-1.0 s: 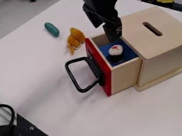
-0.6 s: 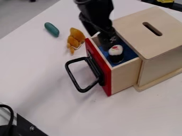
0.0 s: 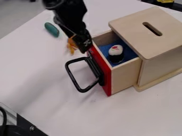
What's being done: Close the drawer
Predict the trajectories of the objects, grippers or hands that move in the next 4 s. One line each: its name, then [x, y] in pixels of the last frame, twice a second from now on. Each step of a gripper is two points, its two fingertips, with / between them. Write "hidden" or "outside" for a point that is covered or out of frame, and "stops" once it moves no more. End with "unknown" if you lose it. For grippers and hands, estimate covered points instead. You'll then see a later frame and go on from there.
wooden drawer with red front: [109, 63] [109, 63] [109, 63] [109, 63] [116, 60] [125, 56] [133, 53] [138, 51] [138, 51]
black robot gripper: [85, 52]/[73, 38] [79, 64]/[68, 49] [80, 76]/[70, 60] [90, 75]/[78, 59] [102, 73]/[89, 58] [115, 70]/[100, 56] [125, 67]/[110, 53] [131, 67]/[116, 53] [131, 66]/[116, 52]

